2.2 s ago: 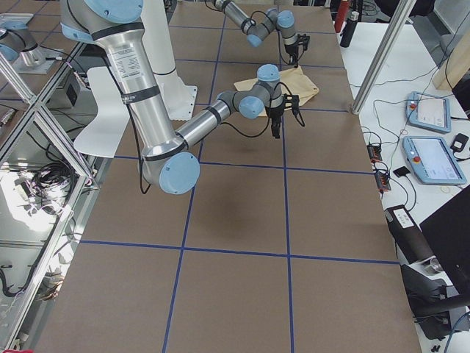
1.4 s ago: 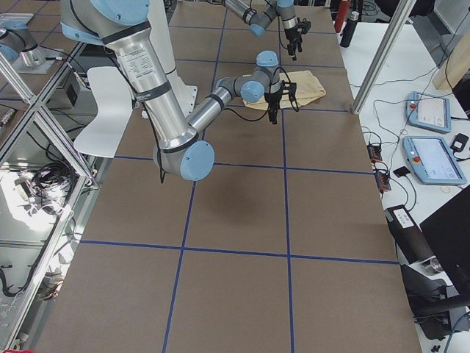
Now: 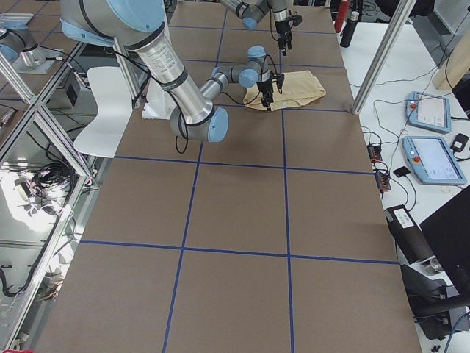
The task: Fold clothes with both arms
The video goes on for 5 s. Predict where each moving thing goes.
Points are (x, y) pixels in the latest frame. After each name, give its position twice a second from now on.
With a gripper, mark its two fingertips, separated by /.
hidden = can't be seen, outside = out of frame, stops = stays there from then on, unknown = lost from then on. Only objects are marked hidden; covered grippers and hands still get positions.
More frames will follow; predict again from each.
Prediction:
pale yellow shirt: (285, 90) (285, 90) (285, 90) (283, 91) (271, 101) (269, 104) stops
robot's right gripper: (271, 102)/(269, 110) (271, 104)/(269, 111) (270, 107)/(270, 108) (266, 109)/(266, 109) (249, 117)/(249, 117) (244, 115)/(243, 119) (245, 106)/(244, 115) (240, 106)/(243, 113) (238, 109)/(240, 114) (237, 110)/(239, 113) (236, 112)/(236, 112)

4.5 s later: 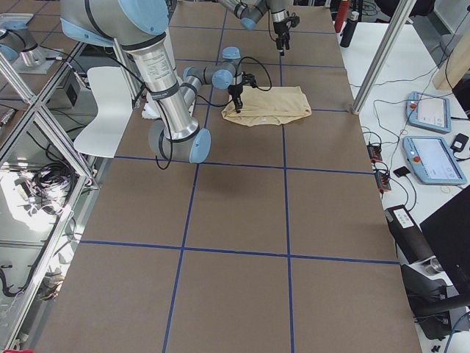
robot's left gripper: (288, 50)/(282, 56) (287, 50)/(282, 56) (287, 51)/(282, 56) (287, 50)/(282, 56) (272, 58)/(268, 62) (242, 74)/(240, 79) (232, 83)/(230, 88) (232, 87)/(230, 92) (232, 88)/(230, 92) stops
robot's right gripper: (237, 110)/(239, 113) (236, 111)/(236, 111) (234, 119)/(234, 119) (238, 115)/(238, 120) (248, 110)/(249, 123) (248, 118)/(248, 132) stops

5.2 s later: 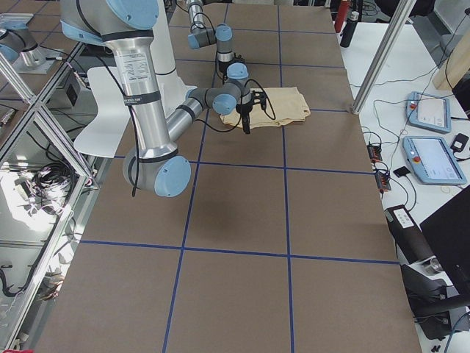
robot's left gripper: (228, 91)/(227, 94) (227, 92)/(227, 92) (227, 92)/(227, 92) (227, 92)/(227, 92) (227, 92)/(227, 92) (227, 92)/(227, 92) (227, 92)/(227, 92) (226, 90)/(226, 90) (220, 78)/(220, 78) (219, 71)/(219, 71) (236, 68)/(236, 68)
robot's right gripper: (247, 119)/(248, 133) (249, 115)/(248, 129) (248, 112)/(245, 125) (245, 117)/(242, 127) (244, 120)/(242, 128) (243, 120)/(241, 128) (242, 123)/(242, 123) (241, 119)/(241, 119) (228, 114)/(228, 114) (223, 108)/(223, 109) (240, 107)/(240, 108)

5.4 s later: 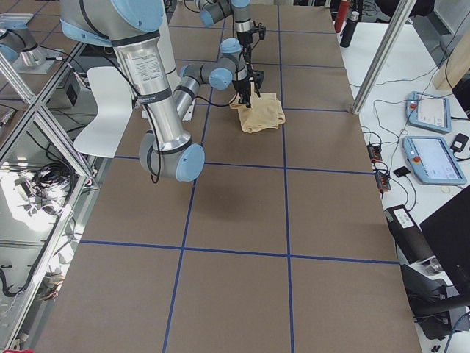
robot's left gripper: (249, 68)/(249, 68) (261, 74)/(261, 75) (271, 82)/(271, 82) (274, 76)/(273, 81) (275, 64)/(270, 71) stops
robot's right gripper: (249, 106)/(249, 107) (260, 111)/(259, 111) (268, 120)/(268, 120) (272, 110)/(270, 118) (259, 96)/(254, 108) (248, 100)/(243, 109) (253, 103)/(249, 111) (265, 107)/(262, 113) (290, 113)/(289, 115) (296, 99)/(293, 108) (276, 99)/(273, 110)

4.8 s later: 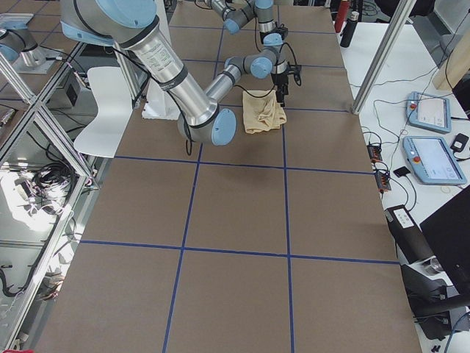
robot's left gripper: (273, 61)/(268, 68) (272, 61)/(267, 68) (272, 61)/(267, 68) (271, 61)/(267, 68) (271, 61)/(267, 68) (271, 61)/(267, 68) (270, 61)/(265, 68) (264, 51)/(259, 58) (271, 25)/(263, 33) outside/(272, 6) outside
robot's right gripper: (287, 95)/(284, 107) (269, 105)/(267, 114) (268, 111)/(266, 118) (268, 113)/(267, 119) (270, 115)/(270, 115) (284, 117)/(284, 118) (291, 112)/(292, 118) (289, 105)/(290, 117) (282, 131)/(287, 145) (268, 182)/(277, 200) (239, 220)/(243, 245)

